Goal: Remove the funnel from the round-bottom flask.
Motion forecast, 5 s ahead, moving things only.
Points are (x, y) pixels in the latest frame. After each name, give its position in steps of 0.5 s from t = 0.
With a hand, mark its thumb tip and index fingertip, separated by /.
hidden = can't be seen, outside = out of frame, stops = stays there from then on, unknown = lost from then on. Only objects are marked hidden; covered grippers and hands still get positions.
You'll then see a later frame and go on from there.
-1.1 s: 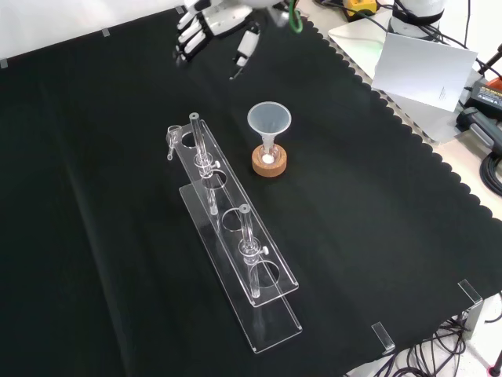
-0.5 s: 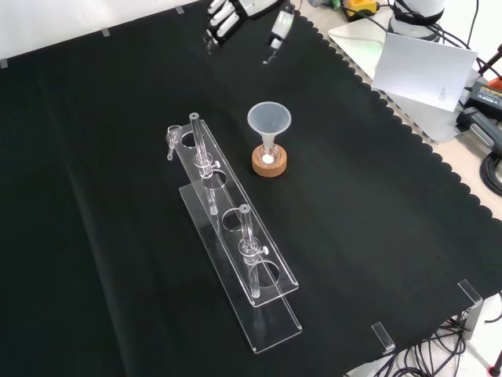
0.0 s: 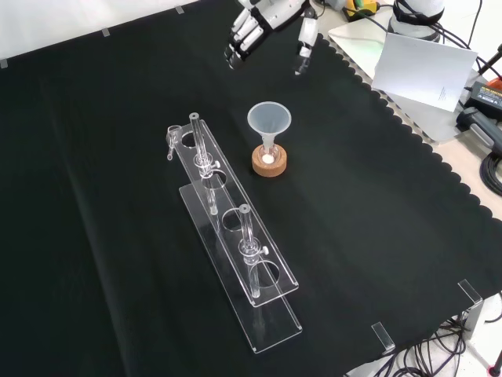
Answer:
translucent plastic funnel: (269, 125) (269, 125) (269, 125) (269, 125) (269, 125) (269, 125) (268, 125) (267, 125) (268, 118) (267, 101) (267, 79)
white five-fingered robot hand: (297, 74)/(233, 68) (312, 96)/(241, 92) (308, 109)/(238, 106) (305, 122)/(238, 121) (303, 130)/(237, 131) (302, 132)/(236, 135) (299, 132)/(236, 137) (293, 132)/(239, 137) (292, 127)/(240, 129) (289, 113)/(239, 111) (289, 92)/(237, 86)

